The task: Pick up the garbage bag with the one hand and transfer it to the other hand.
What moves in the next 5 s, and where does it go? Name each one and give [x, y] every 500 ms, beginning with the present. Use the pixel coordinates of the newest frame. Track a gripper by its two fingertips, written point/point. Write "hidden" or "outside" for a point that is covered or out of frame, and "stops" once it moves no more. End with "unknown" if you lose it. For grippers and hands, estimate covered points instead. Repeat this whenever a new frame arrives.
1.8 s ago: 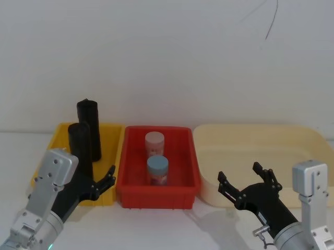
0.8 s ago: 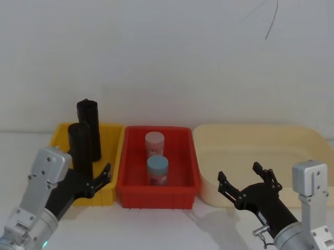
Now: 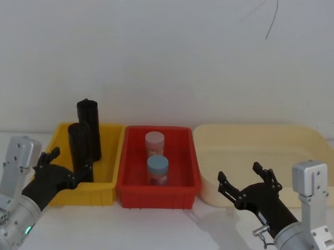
black garbage bag roll: [81, 154] [81, 154] [83, 154] [83, 154] [82, 154] [88, 152] [97, 148] [112, 135] [126, 122] [141, 114] [160, 125]
robot's left gripper: [59, 148]/[91, 159] [68, 142]/[98, 153] [71, 133]/[101, 143] [71, 128]/[102, 138] [73, 130]/[103, 139] [86, 130]/[107, 137] [90, 125]/[107, 131] [89, 109]/[106, 117] [108, 83]/[125, 92] [145, 85]/[160, 96] [176, 102]/[189, 113]

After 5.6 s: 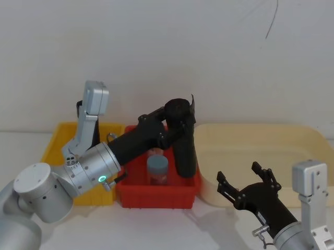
black garbage bag roll: [182, 138] [182, 139] [182, 139] [183, 139] [182, 139] [182, 138] [184, 133] [211, 135] [253, 146] [286, 154] [281, 156]
robot's left gripper: [181, 106]/[194, 116] [182, 106]/[194, 116] [182, 106]/[194, 116] [182, 107]/[194, 116] [182, 107]/[194, 116] [182, 107]/[194, 116] [180, 105]/[196, 117] [177, 104]/[198, 120] [177, 104]/[198, 120] [177, 104]/[198, 120] [162, 99]/[184, 114]
robot's right gripper: [219, 176]/[252, 165] [201, 172]/[233, 158] [181, 169]/[211, 152] [172, 168]/[201, 150] [168, 163]/[197, 146] [173, 151]/[190, 142] [173, 146]/[189, 137] [189, 134]/[205, 127] [240, 125]/[256, 119] [279, 129]/[304, 121] [271, 125]/[302, 112]

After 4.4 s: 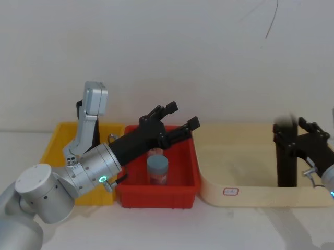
black garbage bag roll: [287, 154] [282, 155] [279, 156] stops
robot's left gripper: [177, 104]/[198, 120] [167, 101]/[189, 116] [133, 96]/[157, 108] [103, 101]/[129, 113] [101, 111]/[127, 123] [101, 114]/[127, 127] stops
robot's right gripper: [275, 128]/[297, 121] [275, 127]/[307, 115] [245, 121]/[275, 106] [200, 136]/[225, 118] [167, 154]/[189, 134] [157, 159]/[177, 138] [154, 164]/[173, 143] [152, 169]/[170, 149] [152, 168]/[169, 149] [149, 170]/[167, 151] [149, 172]/[165, 154]

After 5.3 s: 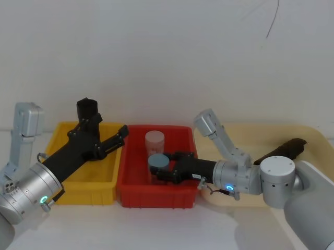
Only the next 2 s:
small jar with blue lid: [159, 170] [161, 157] [184, 122] [218, 130] [252, 138]
robot's right gripper: [151, 170]/[163, 157] [155, 154]/[166, 141] [179, 119]/[193, 107] [225, 110]/[241, 100] [252, 132]/[268, 123]

